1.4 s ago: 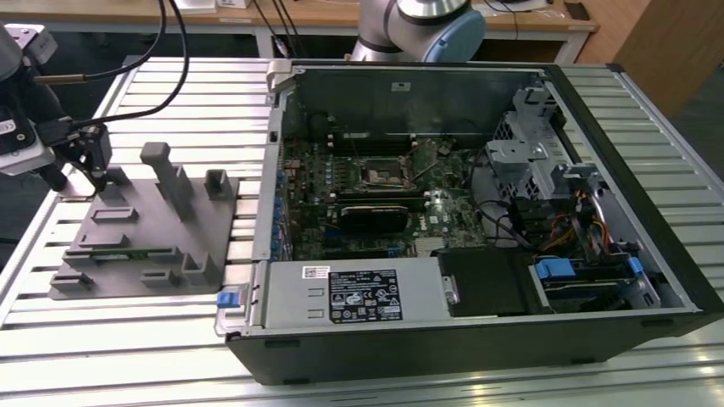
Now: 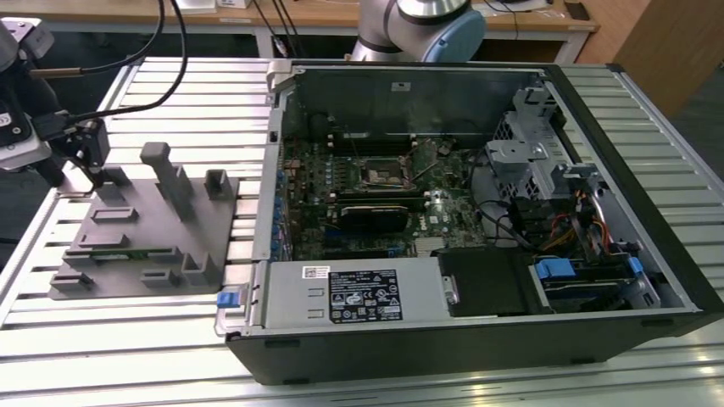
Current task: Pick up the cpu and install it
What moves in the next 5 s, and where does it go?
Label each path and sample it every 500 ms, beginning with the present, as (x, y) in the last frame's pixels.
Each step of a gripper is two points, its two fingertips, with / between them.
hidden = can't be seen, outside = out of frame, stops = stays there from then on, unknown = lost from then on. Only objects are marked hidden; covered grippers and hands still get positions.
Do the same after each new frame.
silver square CPU: (76, 181) (74, 179) (73, 177) (71, 175) (69, 172) (67, 170) (66, 168) (64, 165) (62, 163) (60, 161) (58, 158)
gripper: (105, 191)/(70, 192) (104, 189)/(68, 190) (102, 187)/(67, 188) (101, 185)/(65, 185) (99, 183)/(63, 183) (98, 180)/(62, 181) (96, 178)/(60, 178) (95, 176)/(59, 176) (94, 174)/(57, 174) (92, 172)/(56, 172) (90, 169)/(53, 169)

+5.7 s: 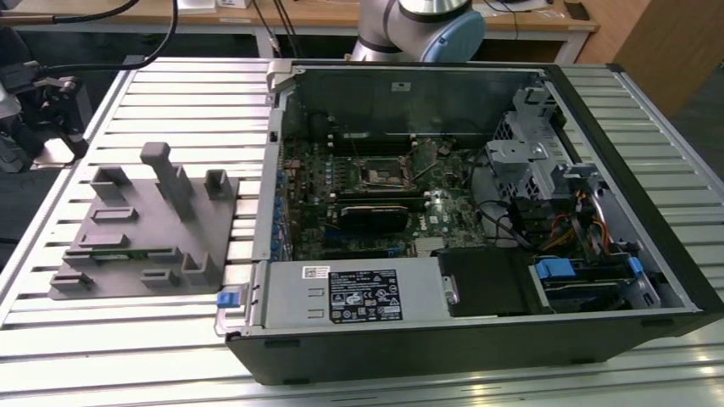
silver square CPU: (54, 153) (52, 151) (50, 148) (49, 145) (47, 143) (44, 139) (41, 135) (37, 128) (33, 121) (28, 114) (24, 109)
gripper: (88, 164)/(50, 165) (86, 162)/(48, 162) (84, 160)/(46, 160) (83, 157)/(44, 158) (81, 155)/(43, 155) (80, 152)/(41, 152) (77, 147)/(37, 148) (73, 142)/(33, 142) (70, 135)/(29, 135) (65, 128)/(24, 128) (61, 122)/(19, 122)

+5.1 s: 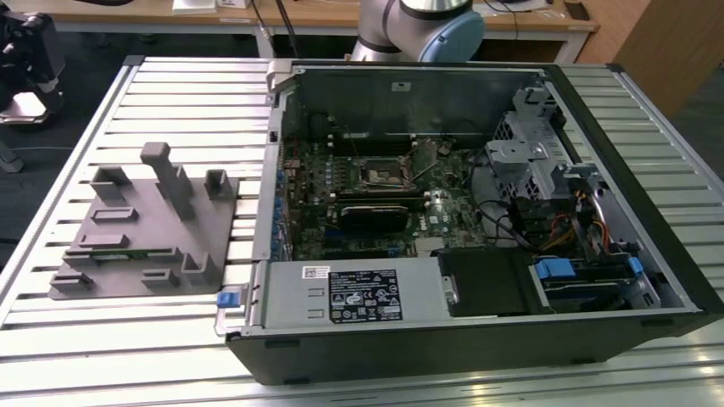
silver square CPU: (23, 107) (25, 107) (30, 107) (35, 107) (40, 105) (46, 104) (51, 103) (57, 103) (62, 103) (66, 103) (70, 103)
gripper: (61, 121)/(19, 121) (66, 121)/(24, 121) (67, 121)/(25, 121) (73, 120)/(31, 121) (74, 118)/(33, 118) (80, 116)/(38, 117) (87, 116)/(45, 116) (92, 116)/(50, 116) (97, 116)/(55, 116) (101, 116)/(59, 116) (104, 116)/(63, 116)

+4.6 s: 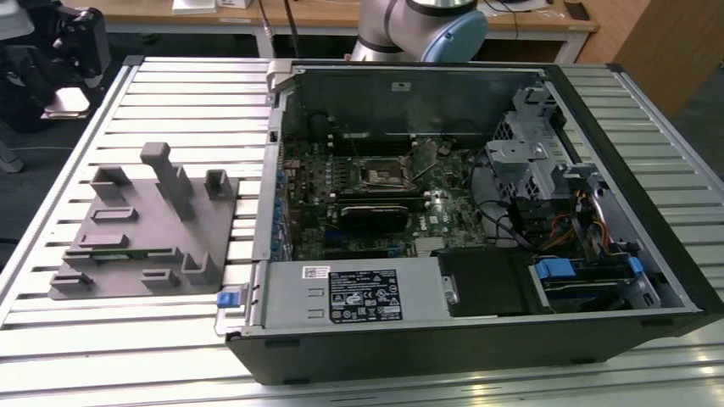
silver square CPU: (67, 103) (71, 103) (76, 103) (80, 103) (84, 103) (89, 103) (93, 103) (98, 103) (102, 103) (105, 103) (108, 103)
gripper: (102, 116)/(60, 116) (105, 116)/(64, 116) (109, 116)/(68, 116) (113, 115)/(72, 115) (117, 115)/(75, 115) (120, 115)/(79, 115) (125, 115)/(84, 115) (130, 115)/(89, 115) (133, 115)/(92, 115) (136, 115)/(95, 115) (139, 115)/(98, 115)

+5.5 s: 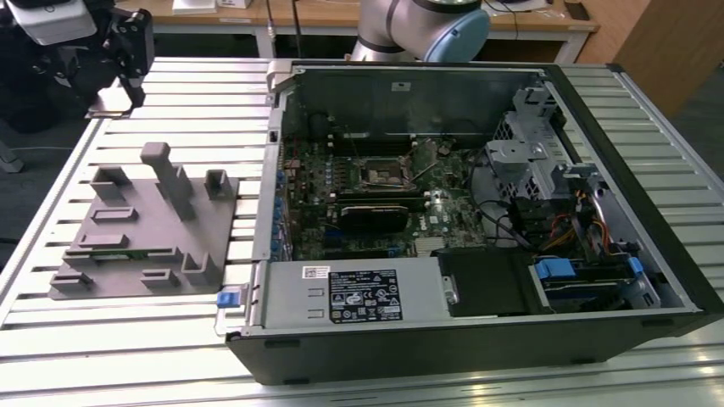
silver square CPU: (111, 103) (114, 103) (117, 103) (120, 103) (123, 102) (125, 102) (129, 102) (133, 102) (136, 102) (139, 102) (142, 101)
gripper: (142, 115)/(101, 115) (144, 115)/(103, 115) (147, 115)/(106, 115) (150, 115)/(109, 115) (153, 115)/(112, 115) (156, 114)/(115, 114) (159, 114)/(118, 114) (162, 114)/(121, 114) (165, 114)/(125, 114) (168, 114)/(128, 114) (172, 114)/(132, 114)

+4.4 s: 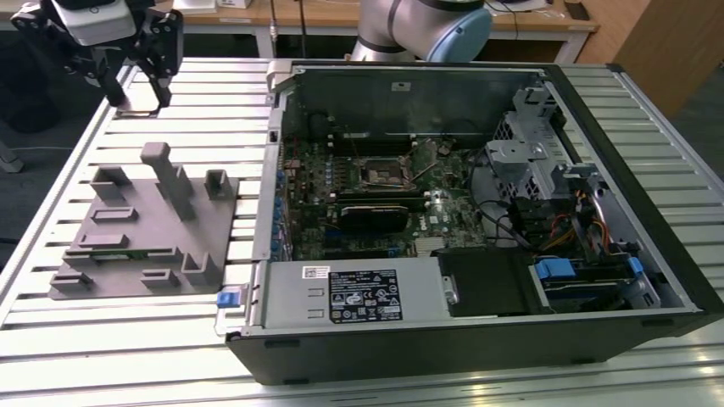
silver square CPU: (138, 102) (142, 101) (145, 101) (149, 101) (152, 101) (156, 101) (161, 101) (167, 101) (172, 101) (177, 101) (180, 101)
gripper: (168, 114)/(127, 114) (171, 114)/(131, 114) (175, 114)/(134, 114) (178, 114)/(137, 114) (180, 114)/(140, 114) (184, 114)/(144, 114) (190, 114)/(150, 114) (195, 114)/(155, 114) (200, 114)/(160, 114) (204, 113)/(164, 113) (208, 113)/(169, 113)

